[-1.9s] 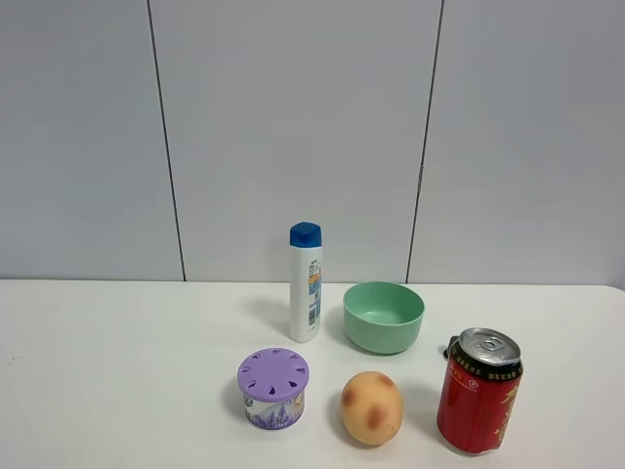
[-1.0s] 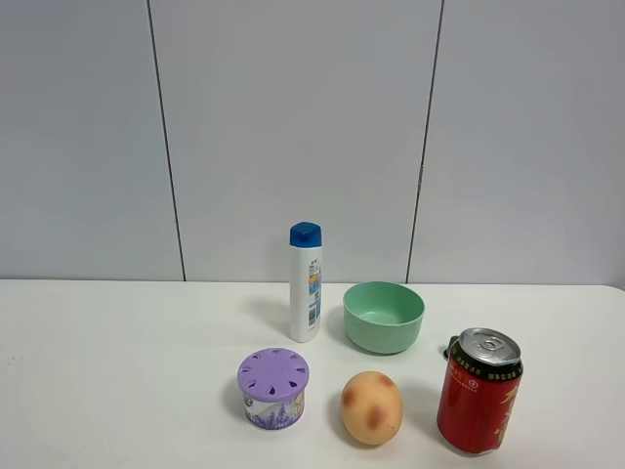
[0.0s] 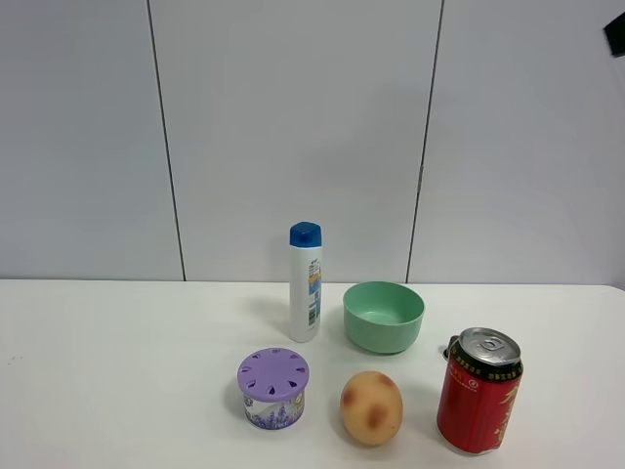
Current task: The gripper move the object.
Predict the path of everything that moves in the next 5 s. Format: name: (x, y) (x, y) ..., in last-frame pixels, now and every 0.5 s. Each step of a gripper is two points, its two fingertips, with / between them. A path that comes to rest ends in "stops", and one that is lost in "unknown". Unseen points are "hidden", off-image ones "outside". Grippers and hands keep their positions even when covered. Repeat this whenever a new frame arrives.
purple-lidded air freshener: (273, 388) (273, 388) (273, 388) (273, 388) (273, 388) (273, 388) (273, 388) (273, 388) (273, 388) (270, 390) (244, 330)
black robot gripper: outside outside outside (192, 305)/(294, 261) (212, 350)/(299, 296) (228, 389)/(304, 327) (231, 404)/(303, 342) (233, 419)/(302, 356) (236, 431)/(301, 369) (241, 422)/(294, 375) (215, 356)/(265, 313)

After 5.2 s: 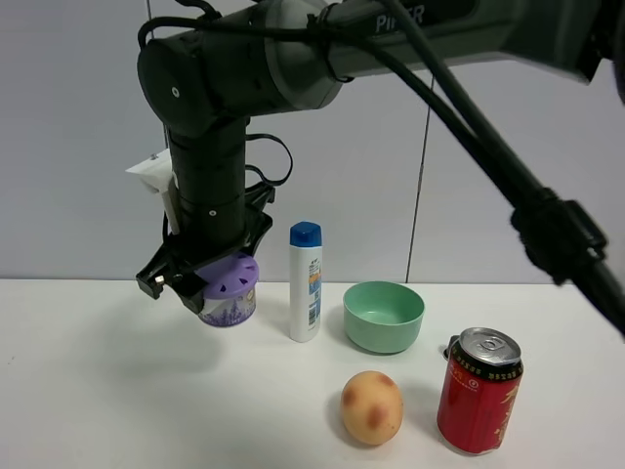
purple-lidded air freshener: (227, 289) (230, 293) (234, 296) (237, 300) (240, 303) (235, 310) (237, 311) (239, 310) (238, 310) (244, 312) (250, 314)
black robot gripper: (197, 313)/(247, 271) (205, 314)/(248, 275) (212, 316)/(250, 280) (216, 320)/(252, 284) (219, 323)/(254, 288) (213, 330)/(250, 295) (214, 332)/(251, 296) (216, 331)/(253, 294) (199, 313)/(242, 274) (160, 263)/(213, 219) (132, 206)/(196, 158)

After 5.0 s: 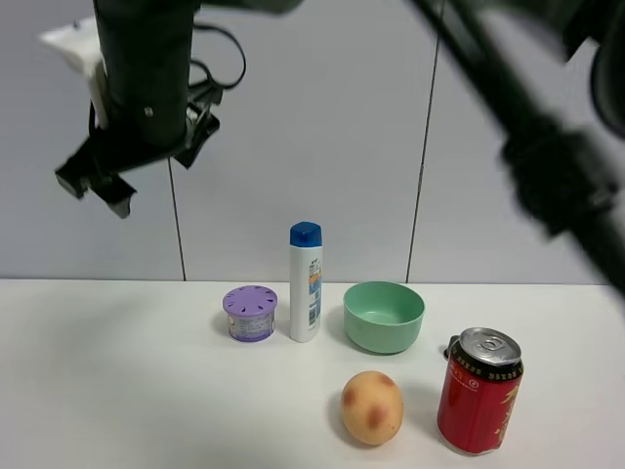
black robot gripper: (124, 217)/(186, 168) (223, 78)/(302, 39) outside outside outside outside outside outside outside outside outside

